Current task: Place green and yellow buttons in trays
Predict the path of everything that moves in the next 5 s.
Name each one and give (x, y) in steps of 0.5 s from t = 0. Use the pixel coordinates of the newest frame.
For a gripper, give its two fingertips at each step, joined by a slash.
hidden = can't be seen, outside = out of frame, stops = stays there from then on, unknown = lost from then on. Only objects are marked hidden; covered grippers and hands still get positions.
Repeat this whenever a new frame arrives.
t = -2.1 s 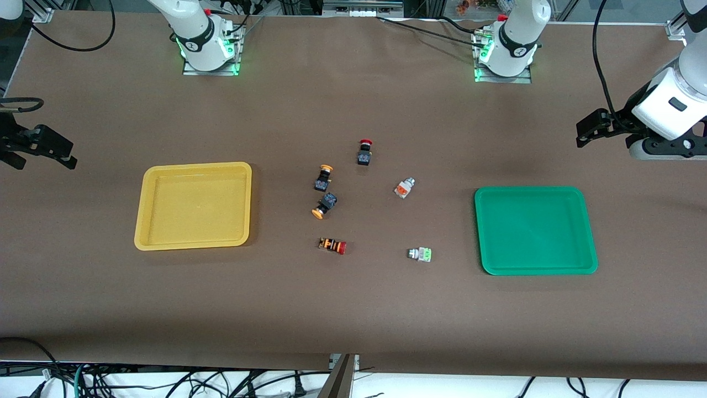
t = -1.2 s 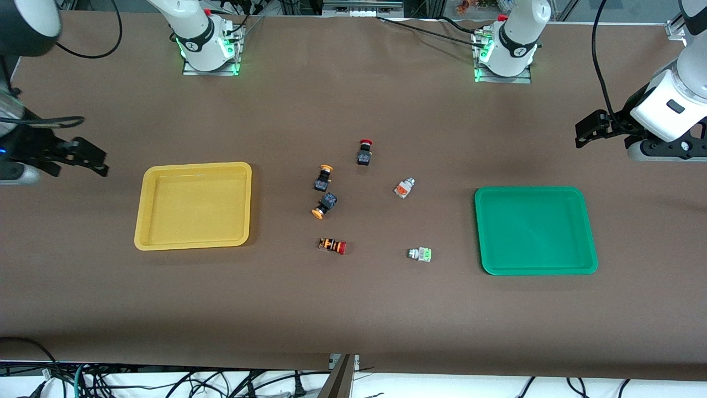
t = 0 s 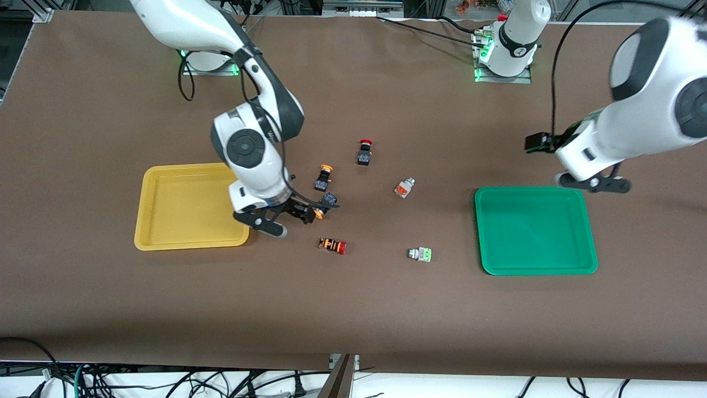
black button with yellow cap: (324, 206) (324, 206) (324, 206) (324, 206) (324, 206) (298, 213) (221, 212) (203, 211) (186, 209) (177, 208) hidden
white and orange button: (404, 188) (404, 188) (404, 188) hidden hidden hidden hidden hidden hidden hidden (509, 226)
robot's left gripper: (529, 149)/(568, 153) (462, 170)/(495, 179) (434, 182)/(464, 192) (406, 182)/(433, 193) (391, 182)/(417, 191) (388, 180)/(413, 188) (399, 183)/(411, 187) (451, 196)/(464, 201) (521, 214)/(532, 223) (507, 215)/(521, 228) (505, 227)/(530, 250)
robot's right gripper: (276, 209)/(305, 221) (293, 206)/(316, 222) (300, 207)/(321, 224) (310, 208)/(327, 222) (314, 212)/(323, 219) (287, 224)/(298, 230) (213, 224)/(225, 229) (179, 220)/(191, 223) (162, 214)/(178, 218) (156, 209)/(183, 218) (227, 195)/(252, 209)

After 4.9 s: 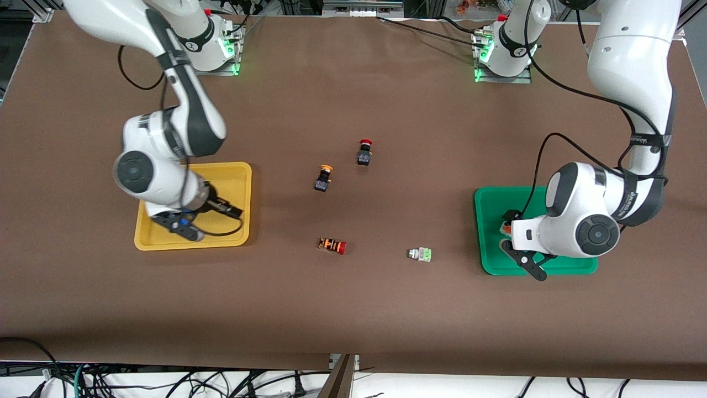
black button with yellow cap: (323, 178) (323, 178) (323, 178) (323, 178) (311, 180) (265, 189) (203, 198) (197, 204) (195, 206) (201, 203) (210, 200)
white and green button: (420, 254) (420, 254) (420, 254) (420, 254) (420, 254) hidden (455, 253) (527, 240) (538, 239) stops
robot's left gripper: (507, 222)/(531, 244) (470, 228)/(488, 258) (439, 235)/(445, 265) (425, 241)/(429, 271) (424, 245)/(426, 273) (416, 251)/(417, 264) (457, 246)/(460, 260) (526, 231)/(530, 244) (538, 231)/(543, 248) (554, 210)/(571, 241) (591, 187)/(629, 208)
robot's right gripper: (210, 200)/(235, 213) (280, 175)/(304, 190) (300, 176)/(321, 191) (313, 174)/(333, 187) (320, 176)/(330, 183) (272, 183)/(284, 189) (201, 190)/(213, 193) (197, 200)/(208, 202) (193, 203)/(204, 204) (186, 205)/(209, 209) (173, 210)/(200, 215)

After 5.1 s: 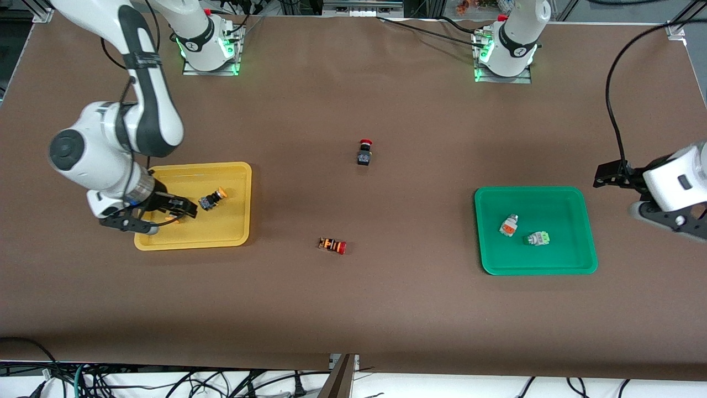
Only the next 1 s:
robot's left gripper: (595, 183)/(638, 198) (595, 155)/(639, 153) (590, 144)/(632, 142)
robot's right gripper: (165, 210)/(192, 215) (126, 203)/(157, 208) (99, 189)/(137, 192)

